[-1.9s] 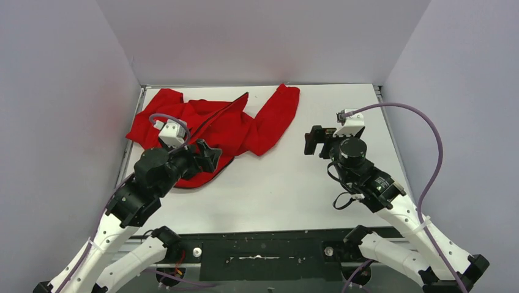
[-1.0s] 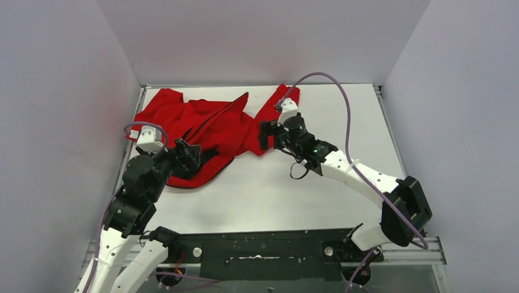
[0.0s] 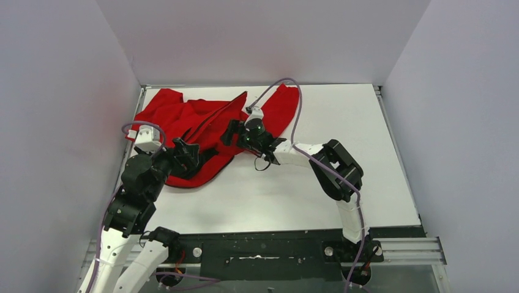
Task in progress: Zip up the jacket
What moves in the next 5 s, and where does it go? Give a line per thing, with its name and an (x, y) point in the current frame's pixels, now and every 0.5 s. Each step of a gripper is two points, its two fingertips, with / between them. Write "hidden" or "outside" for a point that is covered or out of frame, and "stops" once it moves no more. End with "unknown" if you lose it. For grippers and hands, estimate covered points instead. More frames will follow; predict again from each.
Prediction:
red jacket with black lining: (212, 131) (211, 130) (220, 136) (242, 142) (257, 150) (258, 151) (259, 152) (259, 147) (261, 132) (260, 142) (260, 144)
robot's left gripper: (173, 148)/(197, 145) (173, 148)/(197, 145) (174, 148)/(198, 145) (190, 156)/(211, 150) (207, 162)/(229, 158) (202, 164)/(224, 160) (201, 176)/(221, 173) (213, 165)/(214, 165) (195, 116)/(196, 116) (204, 127)/(204, 127) (206, 136)/(217, 136)
robot's right gripper: (220, 138)/(238, 139) (227, 131)/(227, 131) (260, 108)/(260, 108) (283, 114)/(283, 114) (294, 126)/(294, 126) (294, 133)/(294, 133) (292, 137)/(292, 137) (292, 134)/(292, 134) (307, 101)/(307, 101) (294, 104)/(294, 104) (288, 115)/(305, 117)

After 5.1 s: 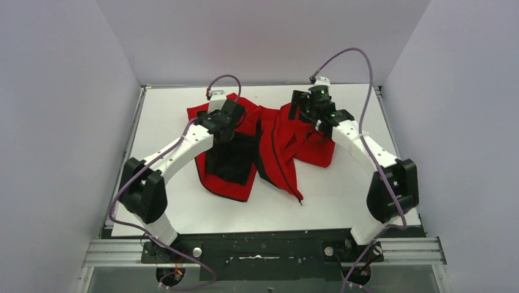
red jacket with black lining: (259, 144) (259, 143) (259, 143) (259, 143) (259, 143) (259, 143) (259, 141) (248, 143) (260, 149) (265, 150) (267, 152)
robot's left gripper: (203, 133)/(218, 131) (193, 160)/(213, 155) (193, 188)/(211, 180) (193, 186)/(210, 177) (199, 184)/(203, 182) (203, 177)/(203, 177) (200, 153)/(200, 153) (181, 124)/(181, 124) (200, 148)/(200, 148) (235, 166)/(235, 166) (259, 189)/(259, 189)
robot's right gripper: (289, 113)/(308, 116) (280, 150)/(299, 148) (269, 166)/(287, 161) (266, 169)/(283, 163) (265, 171)/(283, 164) (269, 175)/(288, 170) (266, 176)/(276, 174) (300, 163)/(300, 163) (326, 153)/(326, 153) (295, 164)/(295, 164) (290, 179)/(291, 179)

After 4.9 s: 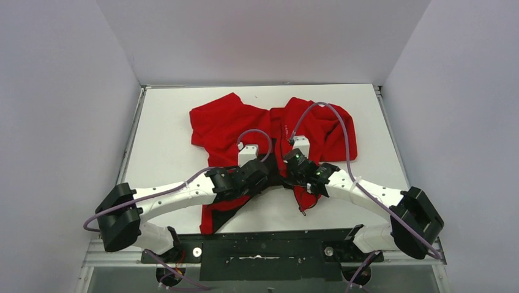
red jacket with black lining: (267, 151) (269, 154) (270, 155) (271, 155) (271, 155) (271, 157) (270, 160) (270, 160) (270, 158) (267, 145) (265, 134)
robot's left gripper: (256, 186)/(256, 186) (273, 198)/(273, 198) (274, 195)/(282, 194) (240, 175)/(255, 173) (231, 194)/(246, 193) (251, 212)/(264, 214) (278, 226)/(291, 230) (261, 197)/(274, 198) (245, 194)/(258, 193) (230, 173)/(242, 168) (234, 159)/(246, 154)
robot's right gripper: (289, 175)/(290, 175) (286, 177)/(292, 178) (284, 173)/(296, 176) (283, 171)/(299, 174) (285, 169)/(305, 172) (291, 168)/(311, 171) (295, 168)/(317, 171) (297, 173)/(317, 174) (291, 177)/(305, 177) (279, 158)/(288, 160) (282, 139)/(295, 142)

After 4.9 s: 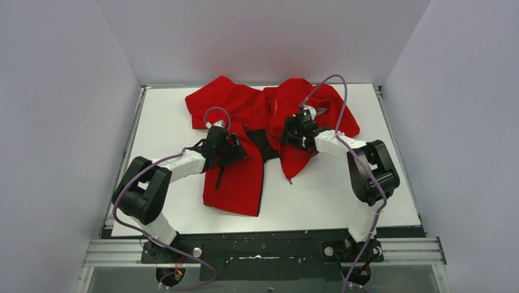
robot's left gripper: (234, 160)/(246, 155) (242, 161)/(258, 159) (237, 194)/(256, 196) (235, 205)/(255, 207) (234, 210)/(254, 212) (236, 210)/(256, 213) (239, 209)/(258, 212) (238, 210)/(257, 213) (242, 210)/(247, 211) (249, 208)/(249, 208) (242, 209)/(242, 209)
robot's right gripper: (281, 140)/(293, 143) (286, 138)/(305, 141) (288, 156)/(311, 157) (291, 157)/(314, 158) (291, 159)/(314, 160) (291, 159)/(314, 160) (292, 161)/(315, 162) (291, 162)/(314, 163) (291, 162)/(314, 163) (290, 163)/(313, 163) (288, 167)/(311, 166)

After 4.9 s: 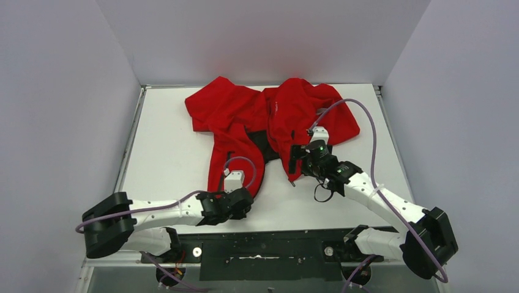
robot's left gripper: (242, 210)/(242, 210) (236, 192)/(236, 192) (232, 180)/(232, 180) (232, 180)/(232, 180) (231, 179)/(231, 179) (228, 179)/(228, 179) (224, 179)/(224, 179) (222, 180)/(222, 180) stops
robot's right gripper: (289, 165)/(311, 165) (289, 165)/(307, 161) (289, 168)/(305, 163) (291, 176)/(303, 173) (285, 180)/(288, 179) (273, 194)/(275, 194) (269, 178)/(285, 176) (260, 193)/(281, 188) (260, 190)/(281, 186) (263, 192)/(282, 188) (267, 194)/(285, 191)

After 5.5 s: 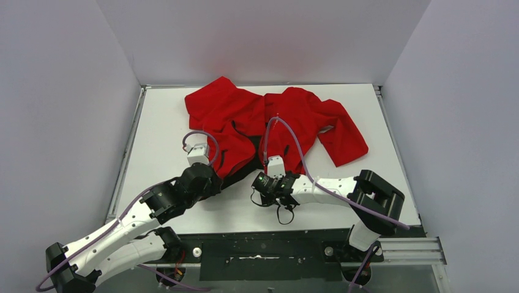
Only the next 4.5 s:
robot's left gripper: (220, 180)/(220, 180) (220, 180)/(220, 180) (220, 180)/(220, 180) (220, 181)/(220, 181) (226, 179)/(226, 179) (239, 173)/(239, 173) (245, 163)/(245, 163) (249, 158)/(249, 158) stops
robot's right gripper: (269, 197)/(285, 194) (268, 197)/(284, 194) (267, 195)/(276, 194) (268, 193)/(268, 193) (275, 192)/(275, 192) (274, 177)/(274, 177) (267, 171)/(267, 171) (265, 167)/(265, 167) (264, 165)/(264, 165) (263, 164)/(263, 164)

